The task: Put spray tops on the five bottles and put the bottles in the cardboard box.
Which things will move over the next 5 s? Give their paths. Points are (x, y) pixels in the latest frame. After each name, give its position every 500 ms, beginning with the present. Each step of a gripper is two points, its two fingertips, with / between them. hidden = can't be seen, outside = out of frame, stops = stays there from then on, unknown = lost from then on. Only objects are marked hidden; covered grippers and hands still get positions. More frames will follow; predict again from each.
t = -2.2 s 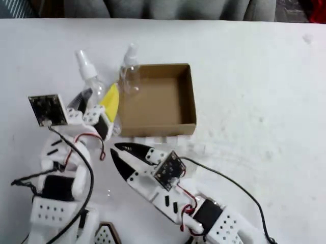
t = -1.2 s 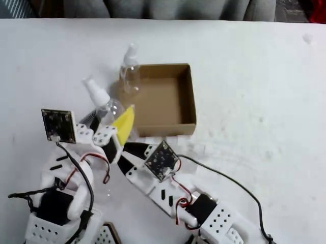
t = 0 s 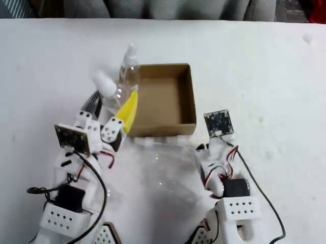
clear bottle with spray top: (115, 99) (121, 88) (126, 86) (127, 83) (127, 81) (127, 82) (126, 82) (126, 84) (126, 85) stops
left gripper: (99, 90)/(136, 90) (109, 79)/(140, 81) (118, 78)/(143, 80) (118, 77)/(142, 79) (118, 76)/(141, 78) (118, 76)/(141, 77) (117, 76)/(144, 78) (113, 80)/(143, 82) (105, 87)/(135, 87) (98, 95)/(127, 92) (89, 128)/(115, 128)

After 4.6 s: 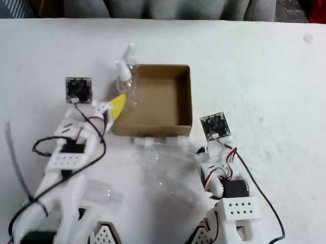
clear plastic bottle: (100, 193) (100, 193) (100, 193) (100, 193) (100, 193) (101, 196) (99, 179) (97, 168) (101, 169) (105, 172) (105, 172)
left gripper: (96, 97)/(125, 94) (86, 139)/(112, 140) (80, 177)/(102, 182) (86, 199)/(106, 207) (93, 204)/(113, 210) (95, 198)/(113, 199) (92, 179)/(112, 179) (93, 159)/(115, 158) (93, 163)/(119, 163) (93, 169)/(124, 171) (95, 167)/(129, 168)

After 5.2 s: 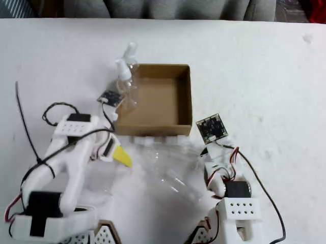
clear plastic bottle: (105, 172) (104, 172) (97, 175) (96, 175) (95, 175) (80, 164) (75, 159) stops
white spray top: (194, 149) (194, 149) (194, 149) (194, 149) (194, 149) (194, 149) (194, 149) (194, 149) (194, 149) (195, 147) (220, 130)
left gripper: (96, 166)/(131, 166) (96, 166)/(123, 167) (93, 166)/(117, 167) (91, 167)/(123, 171) (90, 167)/(115, 170) (73, 155)/(98, 156) (66, 150)/(91, 150) stops
right gripper: (200, 155)/(206, 148) (200, 155)/(206, 148) (200, 155)/(206, 148) (200, 155)/(206, 148) (201, 155)/(206, 148) (206, 152)/(211, 146) (203, 151)/(208, 144) (205, 155)/(205, 140) (203, 158)/(201, 137) (202, 150)/(201, 142) (225, 136)/(226, 128)

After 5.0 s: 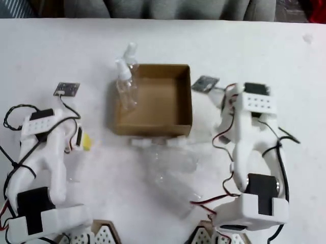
clear plastic bottle: (74, 159) (73, 158) (73, 154) (71, 143) (81, 127) (103, 121) (108, 126) (113, 131) stops
white spray top: (220, 130) hidden hidden (219, 132) (215, 113) (212, 93) (175, 82) (138, 71) (112, 58) (104, 55) (105, 63)
left gripper: (65, 150)/(89, 150) (65, 149)/(89, 149) (63, 144)/(87, 144) (60, 129)/(84, 128) (69, 112)/(95, 111) (93, 107)/(121, 107) (100, 111)/(129, 117) (107, 115)/(137, 128) (110, 112)/(138, 124) stops
right gripper: (225, 136)/(226, 128) (234, 143)/(235, 135) (230, 150)/(232, 142) (216, 140)/(225, 135) (206, 118)/(221, 116) (201, 95)/(220, 97) (161, 84)/(186, 78) (121, 72)/(151, 60) (96, 57)/(119, 44) (88, 54)/(109, 42) (91, 64)/(111, 54)

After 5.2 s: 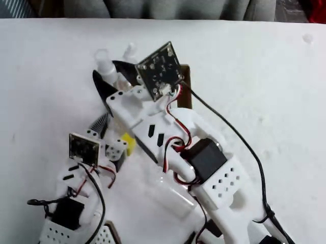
white spray top: (106, 68) (113, 84) (118, 92) (120, 94) (126, 99) (136, 101) (135, 96) (129, 94) (122, 101) (121, 102) (120, 103)
left gripper: (110, 112)/(138, 124) (108, 112)/(136, 124) (108, 112)/(136, 124) (107, 111)/(135, 124) (108, 111)/(136, 122) (109, 112)/(138, 119) stops
right gripper: (94, 70)/(113, 61) (102, 87)/(120, 79) (106, 93)/(123, 84) (110, 92)/(123, 84) (116, 97)/(128, 90) (136, 89)/(146, 85) (140, 77)/(148, 76) (126, 78)/(133, 76) (110, 87)/(127, 77) (127, 77)/(150, 65) (142, 76)/(148, 75)

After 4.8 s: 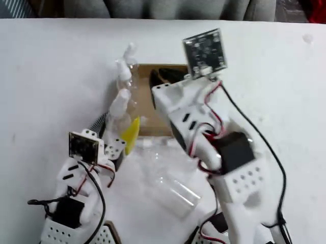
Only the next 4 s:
clear plastic bottle: (115, 129) (114, 128) (108, 125) (103, 123) (100, 118) (114, 119) (117, 126) (117, 127) (109, 121)
white spray top: (120, 103) (117, 103) (109, 99) (101, 96) (92, 85) (110, 84) (117, 91) (114, 94) (105, 89)
left gripper: (108, 112)/(139, 117) (107, 111)/(136, 116) (99, 108)/(130, 111) (92, 105)/(124, 106) (85, 97)/(119, 95) (101, 98)/(132, 100) (105, 107)/(138, 108) (106, 107)/(139, 109) (98, 99)/(130, 100)
right gripper: (153, 70)/(159, 69) (136, 85)/(142, 84) (151, 101)/(157, 99) (166, 116)/(173, 114) (139, 150)/(144, 146) (109, 158)/(114, 152) (112, 162)/(120, 150) (117, 158)/(125, 145) (136, 152)/(141, 147)

